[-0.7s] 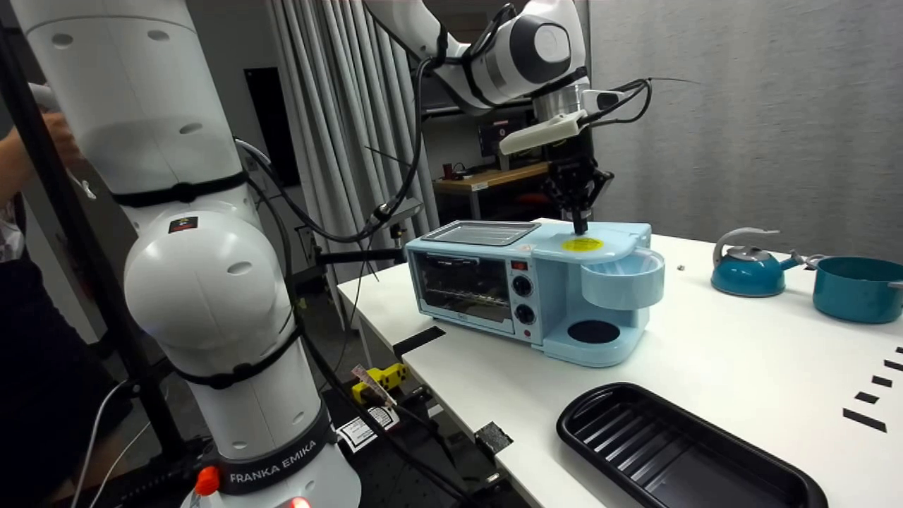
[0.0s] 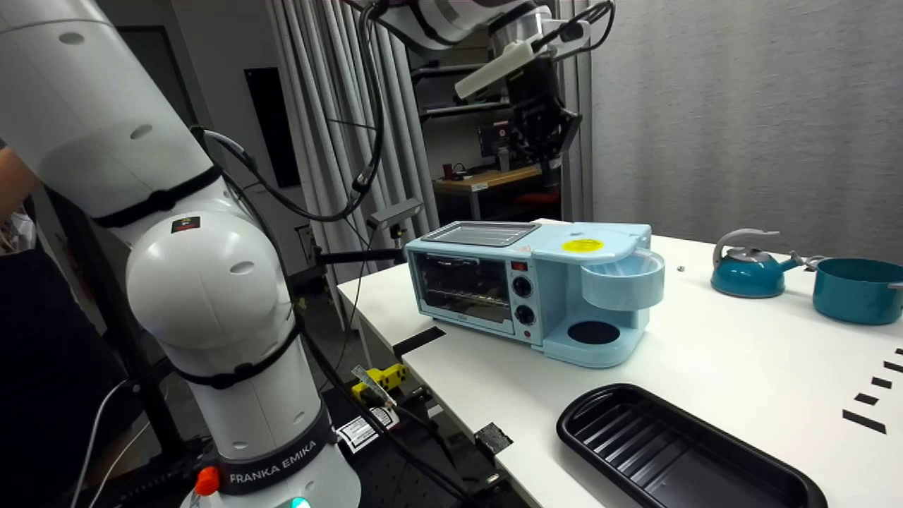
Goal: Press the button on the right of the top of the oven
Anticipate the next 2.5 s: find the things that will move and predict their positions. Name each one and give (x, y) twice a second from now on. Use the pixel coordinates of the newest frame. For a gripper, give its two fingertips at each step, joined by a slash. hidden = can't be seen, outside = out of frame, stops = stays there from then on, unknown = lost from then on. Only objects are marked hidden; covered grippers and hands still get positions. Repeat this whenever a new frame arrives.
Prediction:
gripper: (554, 183)/(553, 184) (569, 158)/(568, 158) (583, 160)/(573, 163) (594, 153)/(559, 164) (596, 146)/(553, 161) (597, 145)/(554, 160)

